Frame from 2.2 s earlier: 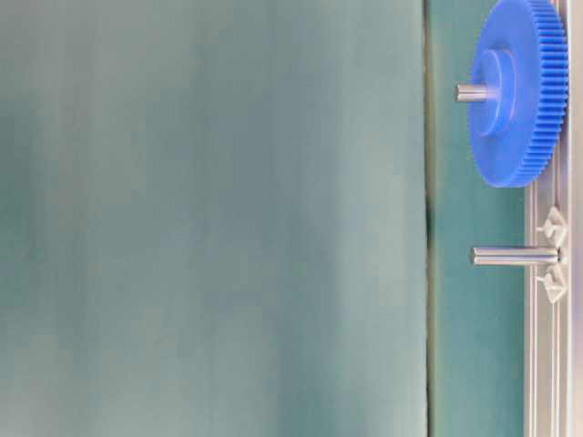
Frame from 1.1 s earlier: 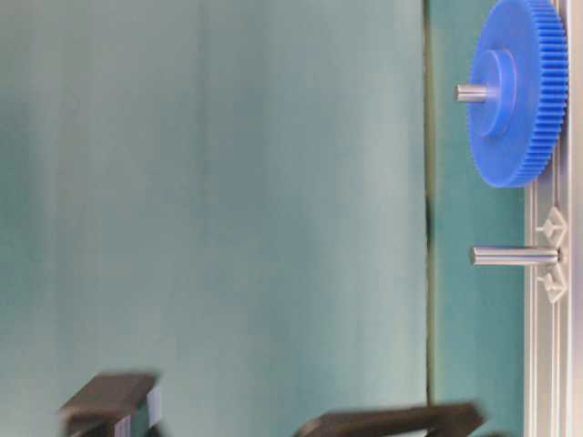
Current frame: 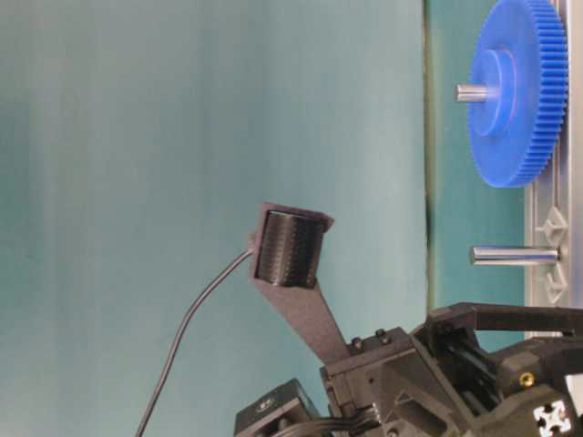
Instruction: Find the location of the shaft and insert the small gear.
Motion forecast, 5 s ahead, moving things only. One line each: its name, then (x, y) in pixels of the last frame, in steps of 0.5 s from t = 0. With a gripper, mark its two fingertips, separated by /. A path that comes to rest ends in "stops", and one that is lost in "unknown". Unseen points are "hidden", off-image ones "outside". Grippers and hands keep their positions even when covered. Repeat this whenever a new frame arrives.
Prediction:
small blue gear: hidden hidden hidden hidden hidden (446, 297) (429, 277) (465, 254) (470, 254) stops
black robot gripper: outside outside outside outside outside (435, 306)/(421, 288) (424, 284)/(412, 271) (463, 255)/(451, 249) (467, 253)/(455, 249) (467, 253)/(455, 249) (463, 250)/(451, 248)

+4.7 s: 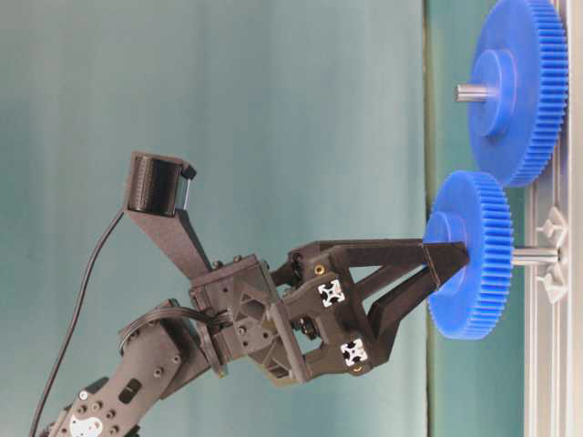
small blue gear: (470, 255) (470, 256) (469, 256) (468, 256) (467, 256) (467, 257) (474, 257) (503, 257) (513, 257) stops
black robot gripper: (467, 253)/(455, 249) (459, 248)/(448, 247) (388, 234)/(379, 232) (403, 246)/(396, 243) (417, 258)/(412, 255) (425, 262)/(421, 260) (413, 247)/(408, 244) (411, 246)/(406, 242) (321, 294)/(315, 288) (266, 383)/(256, 372) (265, 425)/(256, 415)

